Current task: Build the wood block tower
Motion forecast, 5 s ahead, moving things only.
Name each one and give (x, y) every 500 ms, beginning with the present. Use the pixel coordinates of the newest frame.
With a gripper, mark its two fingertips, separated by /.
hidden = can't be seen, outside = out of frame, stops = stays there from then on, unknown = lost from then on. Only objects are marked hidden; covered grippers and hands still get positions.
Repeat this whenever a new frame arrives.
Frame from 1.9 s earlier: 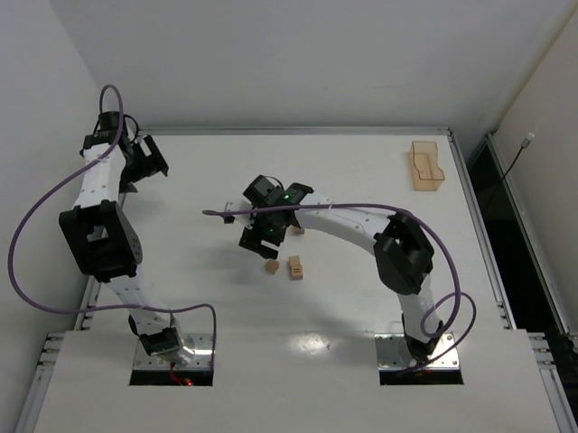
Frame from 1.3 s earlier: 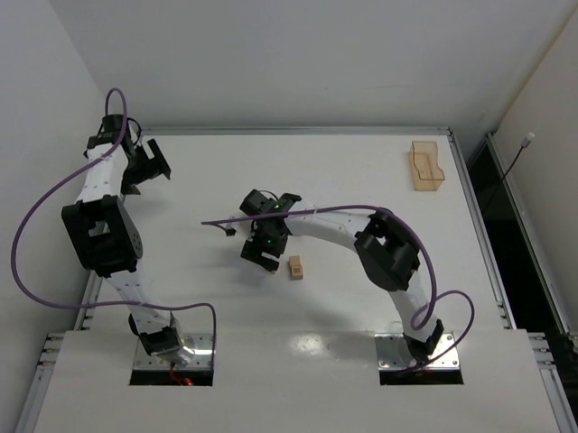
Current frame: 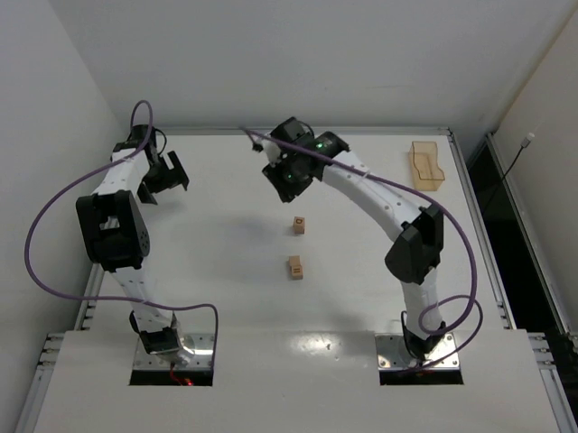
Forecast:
small wood cube: hidden (312, 193) (307, 204) (303, 213) (301, 215) (300, 217) (299, 218) hidden hidden (299, 218) (299, 218)
robot's left gripper: (160, 202)/(185, 189) (160, 201)/(186, 188) (160, 200)/(185, 188) (159, 200)/(185, 188) (158, 201)/(184, 188) (157, 201)/(182, 188) (157, 201)/(182, 188) (162, 208)/(186, 194) (226, 211)/(251, 218) (277, 246)/(296, 264) (288, 263)/(303, 284)
robot's right gripper: (283, 199)/(288, 194) (307, 196)/(313, 195) (302, 210)/(308, 208) (299, 215)/(306, 213) (297, 217)/(303, 216) (296, 219)/(302, 217) (291, 222)/(305, 218) (283, 218)/(305, 207) (353, 230)/(375, 218) (394, 232)/(418, 229) (397, 232)/(422, 230)

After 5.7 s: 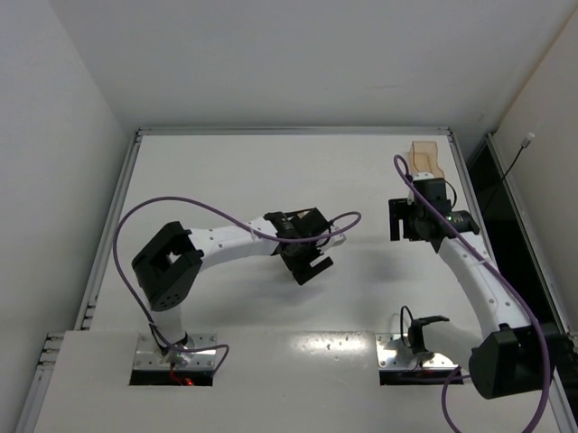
wood cube with dark marking: hidden hidden (298, 274) (292, 280) (286, 284) (286, 284) hidden hidden hidden hidden (313, 256)
robot's left gripper: (292, 260)/(305, 281) (280, 261)/(297, 279) (304, 268)/(318, 285) (305, 275)/(317, 293) (289, 275)/(299, 288) (283, 279)/(291, 292) (279, 282)/(284, 296) (283, 277)/(285, 292) (288, 278)/(289, 292) (288, 284)/(289, 289) (307, 262)/(310, 267)

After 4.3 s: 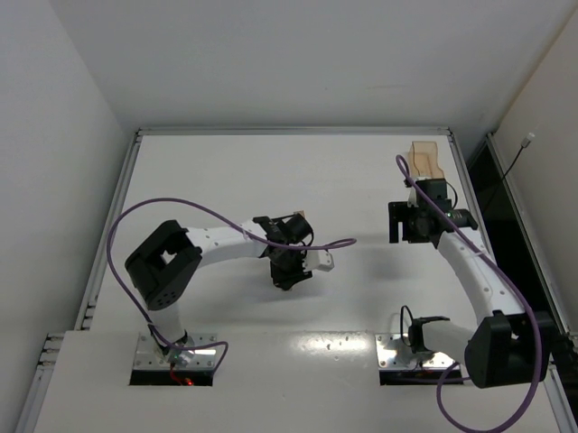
wood cube with dark marking: hidden hidden (312, 242) (307, 224) (300, 214) stops
robot's left gripper: (288, 284)/(289, 289) (292, 280)/(293, 285) (327, 225)/(331, 230) (301, 215)/(306, 218) (301, 213)/(306, 217) (297, 211)/(302, 214) (294, 211)/(300, 214) (297, 212)/(302, 214) (298, 211)/(304, 215) (297, 208)/(309, 214) (271, 177)/(292, 184)
robot's right gripper: (391, 237)/(416, 236) (392, 236)/(413, 235) (387, 236)/(405, 236) (381, 238)/(405, 238) (380, 235)/(403, 235) (380, 235)/(403, 235) (379, 235)/(402, 235) (378, 236)/(401, 235) (378, 236)/(401, 235) (378, 235)/(401, 235) (356, 240)/(377, 229)

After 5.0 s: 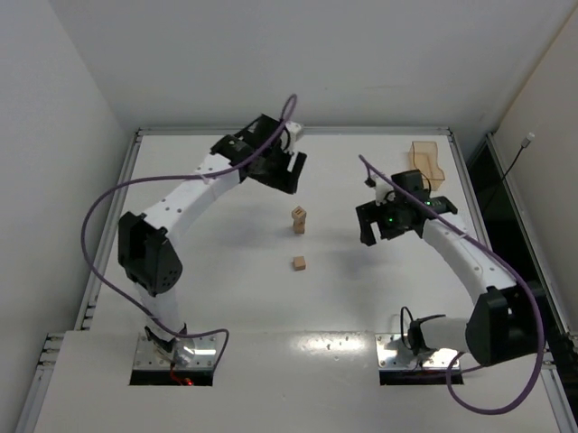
plain wood cube: (299, 263) (299, 263) hidden hidden hidden hidden (299, 260) hidden (310, 200) (310, 197) (301, 202)
robot's left gripper: (275, 182)/(295, 190) (216, 171)/(237, 169) (208, 171)/(230, 168) (207, 175)/(228, 173) (207, 179)/(228, 176) (206, 179)/(227, 176) (208, 183)/(228, 180) stops
robot's right gripper: (360, 240)/(382, 230) (312, 268)/(315, 245) (299, 273)/(296, 253) (302, 275)/(299, 259) (299, 270)/(296, 255) (297, 266)/(296, 260) (294, 253)/(292, 246) (311, 228)/(312, 222) (305, 201)/(309, 197) (304, 198)/(309, 195) (295, 203)/(300, 200)

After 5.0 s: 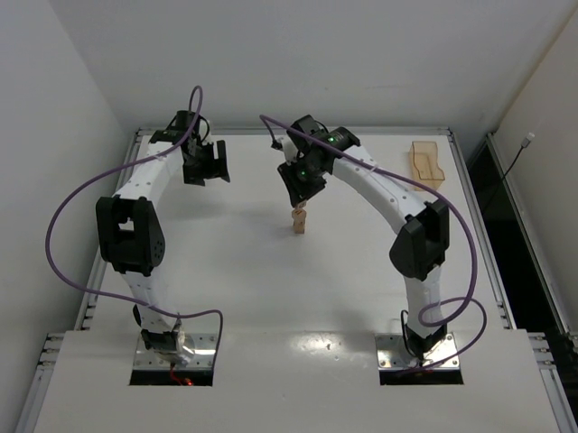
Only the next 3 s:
robot's left gripper: (209, 184)/(229, 180) (208, 184)/(230, 180) (205, 184)/(231, 179) (205, 185)/(232, 179) (206, 185)/(232, 179) (206, 185)/(233, 179) (206, 197)/(233, 192)
robot's right gripper: (295, 204)/(300, 200) (295, 207)/(300, 204) (295, 209)/(301, 206) (295, 211)/(301, 208) (299, 208)/(305, 205) (290, 211)/(309, 202) (306, 202)/(332, 186)

